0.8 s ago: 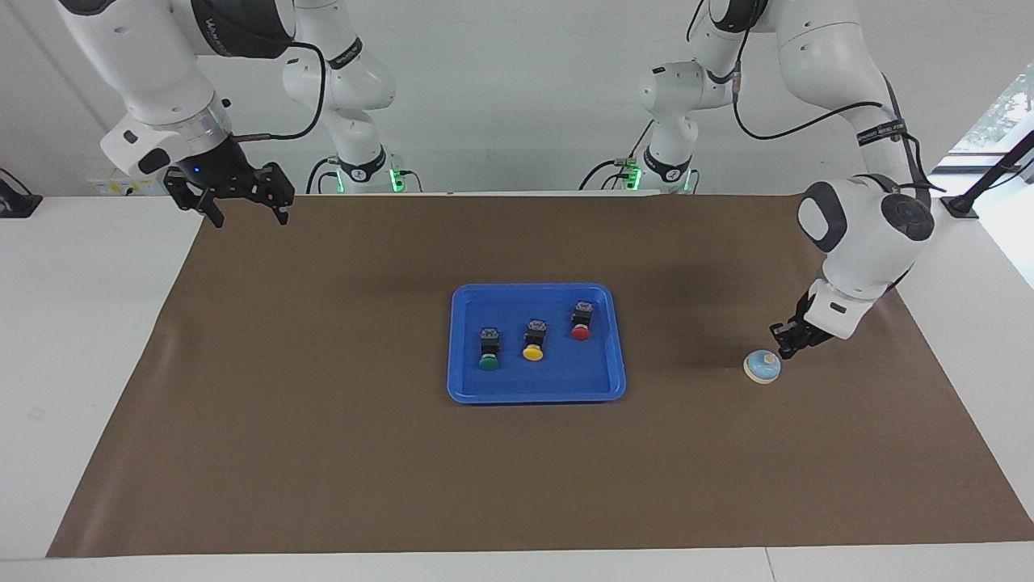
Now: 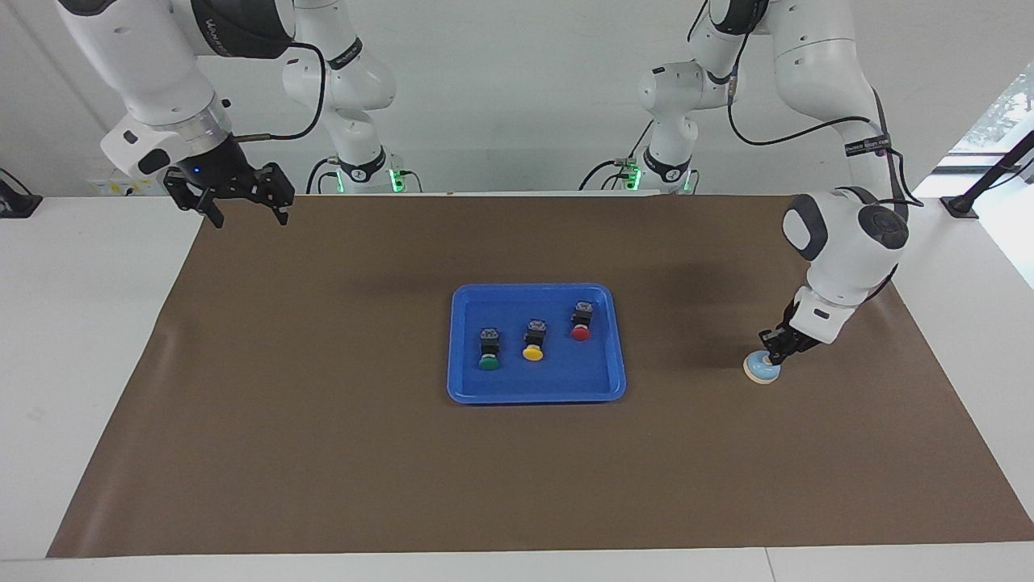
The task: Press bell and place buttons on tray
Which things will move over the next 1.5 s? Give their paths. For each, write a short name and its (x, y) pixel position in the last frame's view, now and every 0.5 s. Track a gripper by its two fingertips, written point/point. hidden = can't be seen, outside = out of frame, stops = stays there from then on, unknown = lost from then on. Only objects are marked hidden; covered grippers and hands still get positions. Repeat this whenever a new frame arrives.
robot's left gripper: (778, 360)/(778, 360) (785, 342)/(791, 341) (790, 273)/(832, 268) (779, 240)/(828, 236)

